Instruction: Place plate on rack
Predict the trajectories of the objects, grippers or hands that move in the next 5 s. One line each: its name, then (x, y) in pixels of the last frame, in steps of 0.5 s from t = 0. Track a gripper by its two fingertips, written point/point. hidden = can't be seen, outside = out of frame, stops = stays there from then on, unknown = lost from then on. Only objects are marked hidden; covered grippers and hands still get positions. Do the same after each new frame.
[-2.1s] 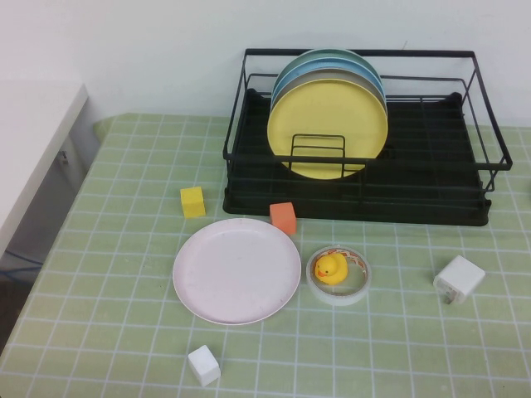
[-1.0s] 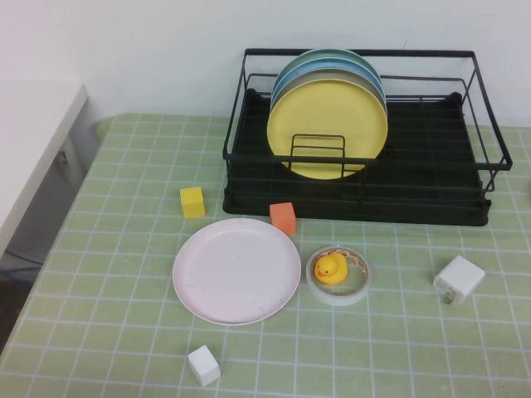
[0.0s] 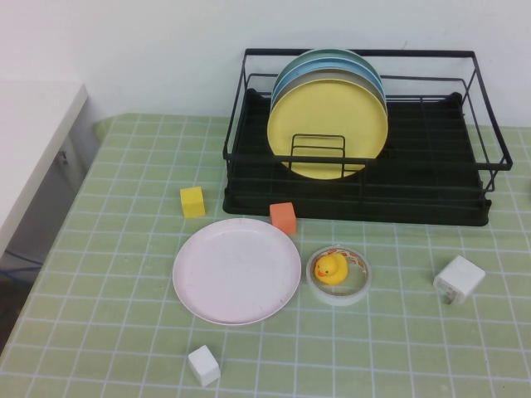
pink plate: (237, 271) (237, 271) (237, 271) (237, 271) (238, 271) (238, 271) (239, 271) (253, 270) (303, 274) (394, 226) (491, 229)
robot's left gripper: outside outside (33, 316)/(34, 316) (139, 249)/(139, 249) (162, 247)/(184, 239) (180, 261)/(201, 256) (196, 264)/(214, 255) (209, 270)/(210, 269) (227, 270)/(227, 269) (337, 202)/(338, 202) (433, 175)/(434, 175)

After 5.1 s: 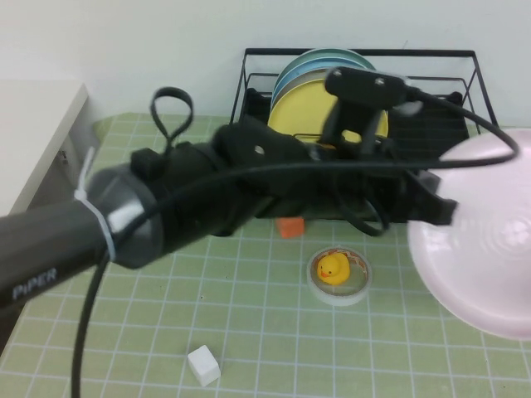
pink plate: (510, 234) (516, 210) (503, 178) (515, 194) (519, 207) (524, 151) (456, 56) (378, 78) (362, 105) (359, 119) (344, 88)
robot's left gripper: (454, 185)/(455, 186) (460, 164)/(461, 164) (437, 134)/(438, 134) (453, 150)/(454, 150) (461, 169)/(473, 172) (426, 112)/(476, 145) (131, 131)/(132, 132) (10, 334)/(10, 334) outside outside outside
robot's right gripper: outside outside outside outside outside outside outside (421, 65)/(426, 56) (411, 85)/(415, 77) (406, 115)/(409, 108) (387, 59)/(391, 51)

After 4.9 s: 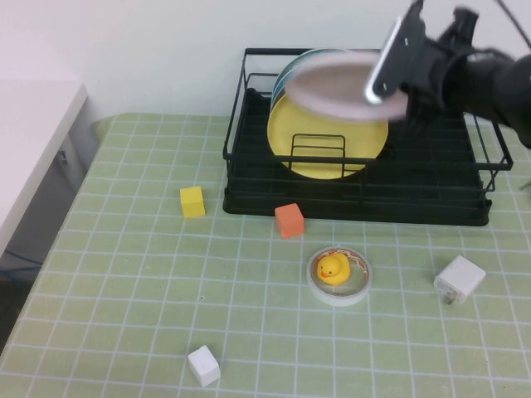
pink plate: (348, 86) (331, 94) (322, 105) (321, 133) (319, 141) stops
robot's right gripper: (394, 72)/(398, 64) (372, 84)/(376, 77) (366, 92)/(370, 85) (361, 126)/(364, 119) (368, 125)/(381, 103) (406, 25)/(410, 21) outside (391, 259)/(391, 259) outside outside outside

